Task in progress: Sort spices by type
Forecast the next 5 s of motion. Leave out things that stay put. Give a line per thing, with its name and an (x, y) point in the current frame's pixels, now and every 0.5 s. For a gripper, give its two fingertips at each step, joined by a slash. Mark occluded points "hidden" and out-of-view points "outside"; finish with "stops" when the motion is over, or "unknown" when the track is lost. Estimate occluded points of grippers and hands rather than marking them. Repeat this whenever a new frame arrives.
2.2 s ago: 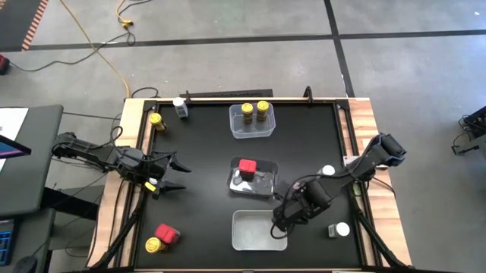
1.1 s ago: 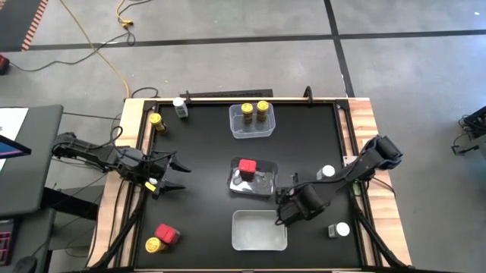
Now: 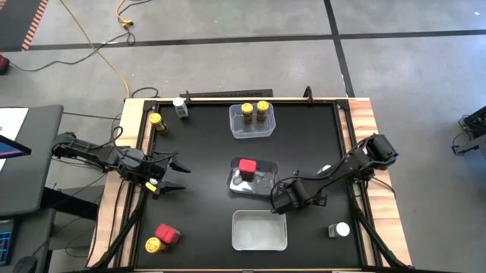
red-capped spice jar: hidden hidden hidden (295, 168) (273, 161) (253, 156) (242, 154) (240, 154) (239, 154) stops
robot's left gripper: (191, 173)/(186, 188) (191, 173)/(186, 188) (191, 173)/(186, 188) (192, 158)/(191, 173) (201, 141)/(203, 158) (226, 137)/(223, 155) (241, 141)/(236, 158) (242, 143)/(236, 159) (242, 145)/(238, 157) (242, 144)/(238, 156) (237, 145)/(233, 157)
robot's right gripper: (293, 192)/(311, 196) (296, 192)/(313, 196) (296, 196)/(311, 195) (292, 169)/(304, 165) (269, 158)/(278, 155) (246, 158)/(254, 157) (237, 154)/(245, 150) (237, 153)/(244, 149) (237, 153)/(244, 149) (236, 151)/(243, 145) (248, 144)/(256, 139)

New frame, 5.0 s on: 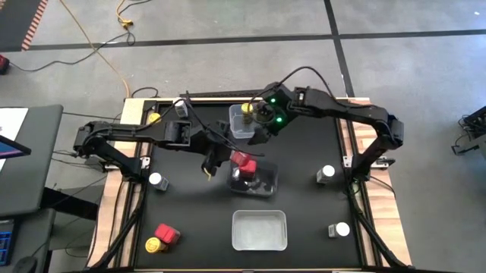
red-capped spice jar: (235, 155) (235, 145) (242, 145) (247, 146) (249, 148) (251, 149) (256, 150) (263, 151) (270, 151) (270, 162) (266, 170)
robot's left gripper: (237, 145)/(233, 157) (234, 139)/(234, 151) (243, 138)/(244, 150) (246, 148)/(247, 159) (250, 148)/(250, 159) (250, 147)/(250, 159) (249, 148)/(250, 159) (249, 145)/(251, 159) (226, 146)/(225, 162) (219, 149)/(217, 164) (212, 151)/(211, 166)
robot's right gripper: (248, 144)/(256, 139) (286, 133)/(302, 121) (289, 161)/(301, 149) (275, 160)/(278, 140) (265, 161)/(267, 141) (253, 160)/(255, 141) (256, 158)/(257, 146) (258, 159)/(259, 146) (271, 157)/(273, 145) (269, 169)/(271, 157) (268, 179)/(270, 168)

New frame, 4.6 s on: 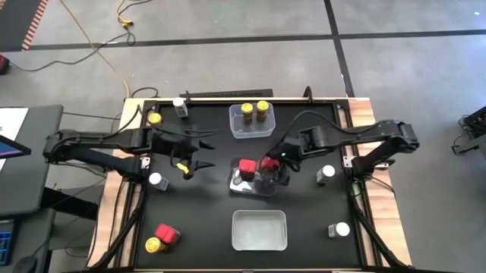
robot's right gripper: (269, 171)/(272, 159) (268, 181)/(270, 169) (265, 181)/(267, 171) (266, 177)/(268, 166) (267, 175)/(267, 164) (268, 172)/(268, 161) (266, 171)/(266, 160) (266, 171)/(266, 160) (265, 172)/(265, 161) (261, 171)/(261, 160) (265, 172)/(265, 161)

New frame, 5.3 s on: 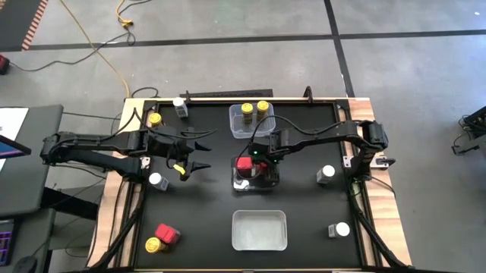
robot's right gripper: (264, 172)/(264, 161) (264, 172)/(264, 161) (264, 172)/(264, 161) (264, 172)/(264, 161) (263, 173)/(263, 159) (267, 173)/(267, 160) (269, 173)/(269, 160) (268, 170)/(269, 157) (264, 184)/(263, 170) (266, 186)/(266, 173) (268, 186)/(268, 173)

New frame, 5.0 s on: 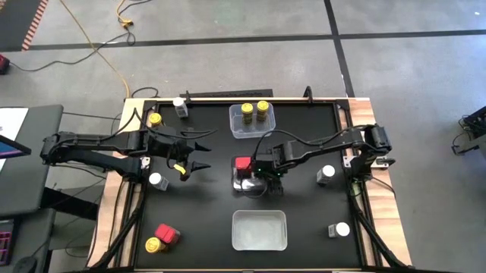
robot's left gripper: (212, 151)/(211, 166) (212, 151)/(211, 166) (212, 151)/(211, 166) (212, 150)/(212, 164) (211, 147)/(213, 162) (206, 141)/(211, 153) (199, 125)/(208, 135) (188, 97)/(197, 106) (184, 89)/(192, 97) (187, 93)/(191, 103) (184, 98)/(185, 109)
robot's right gripper: (268, 186)/(268, 173) (269, 184)/(269, 171) (271, 179)/(272, 165) (282, 178)/(287, 165) (293, 182)/(298, 169) (290, 160)/(296, 149) (288, 146)/(296, 137) (289, 140)/(298, 132) stops

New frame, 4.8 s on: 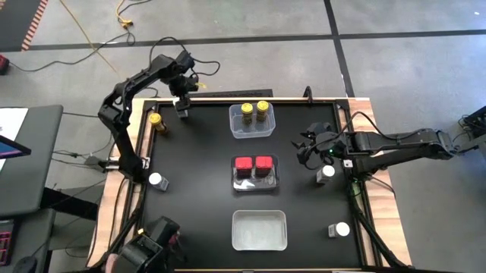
robot's left gripper: (185, 96)/(187, 107) (183, 98)/(185, 109) (181, 100)/(183, 110) (180, 100)/(184, 110) (179, 100)/(183, 110) (179, 98)/(183, 110) (177, 99)/(184, 110) (176, 101)/(182, 112) (176, 108)/(182, 119) stops

